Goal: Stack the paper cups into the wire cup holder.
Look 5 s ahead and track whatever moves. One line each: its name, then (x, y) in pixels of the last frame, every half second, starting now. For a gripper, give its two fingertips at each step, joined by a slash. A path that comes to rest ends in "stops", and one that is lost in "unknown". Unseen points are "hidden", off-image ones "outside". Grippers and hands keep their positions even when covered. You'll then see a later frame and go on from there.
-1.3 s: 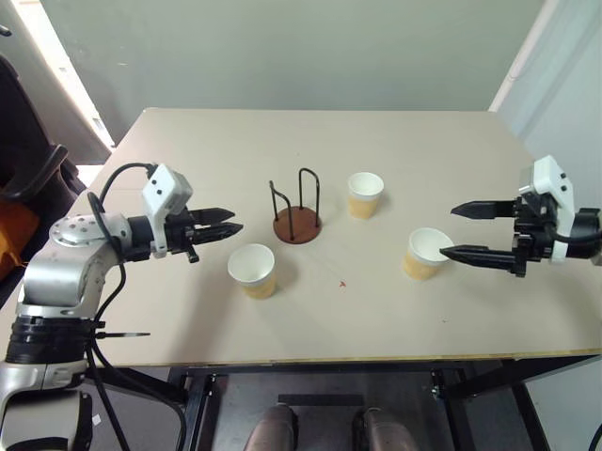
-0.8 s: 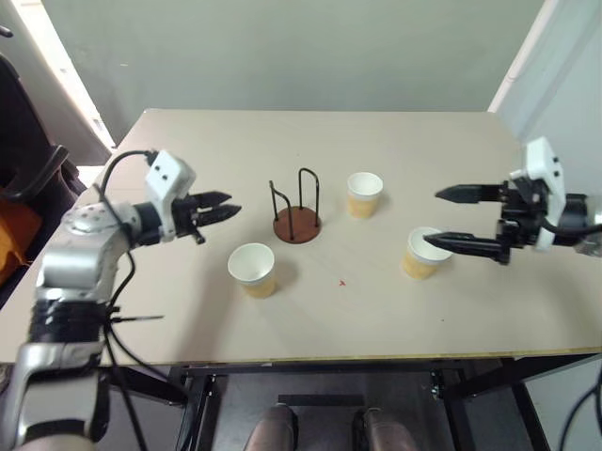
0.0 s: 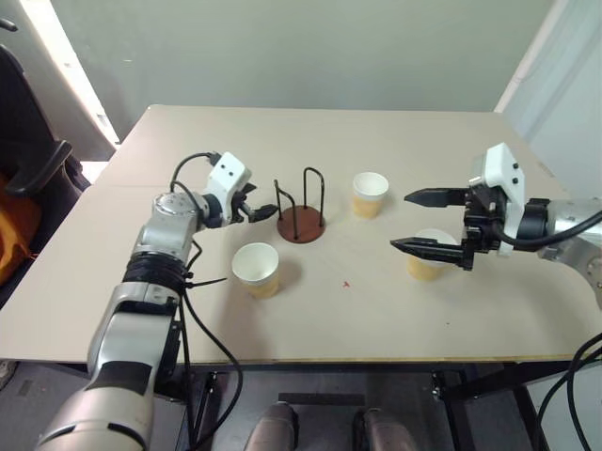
wire cup holder with wooden base: (298, 212) (318, 235) (337, 258) (355, 279) (355, 285) (350, 288) stops
yellow and white paper cup: (430, 255) (430, 255) (430, 255) (430, 255) (430, 255) (430, 255) (420, 252) (396, 247) (373, 241) (357, 268) (350, 281)
left gripper: (257, 187)/(278, 209) (288, 209)/(303, 224) (319, 231)/(327, 240) (345, 250)/(348, 256) (340, 247)/(349, 275) (311, 232)/(321, 277) (284, 225)/(292, 276) (278, 223)/(286, 274) (271, 222)/(280, 272) (264, 195)/(283, 239) (272, 183)/(297, 219)
right gripper: (404, 198)/(389, 241) (411, 219)/(402, 264) (419, 239)/(414, 286) (426, 256)/(424, 303) (434, 254)/(432, 301) (436, 248)/(434, 290) (424, 249)/(422, 282) (404, 247)/(401, 272) (384, 245)/(379, 263) (355, 221)/(372, 256) (356, 188)/(365, 226)

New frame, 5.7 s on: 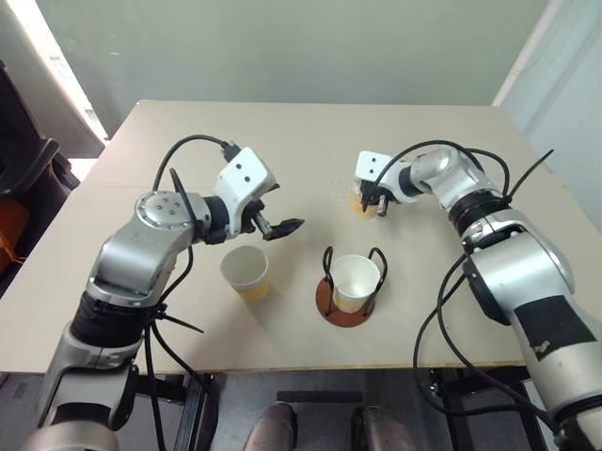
yellow and white paper cup: (367, 195) (373, 197) (372, 218) (358, 247) (349, 262) (345, 270) (341, 277) (352, 277) stops
yellow and white paper cup: (252, 271) (252, 271) (252, 271) (252, 271) (248, 271) (241, 272) (233, 272) (285, 185) (346, 233) (355, 255) (356, 273)
left gripper: (280, 186)/(306, 220) (280, 204)/(297, 245) (276, 229)/(284, 276) (276, 236)/(285, 283) (266, 249)/(274, 288) (251, 267)/(257, 293) (235, 285)/(239, 298) (273, 186)/(293, 216) (337, 238)/(341, 262) (350, 254)/(341, 275) (317, 247)/(305, 270)
right gripper: (359, 192)/(362, 206) (377, 199)/(371, 211) (385, 225)/(380, 239) (371, 255)/(370, 267) (351, 246)/(356, 269) (330, 223)/(331, 260) (309, 199)/(307, 252) (428, 243)/(431, 296) (456, 242)/(448, 297) (456, 244)/(446, 299) (451, 234)/(443, 285)

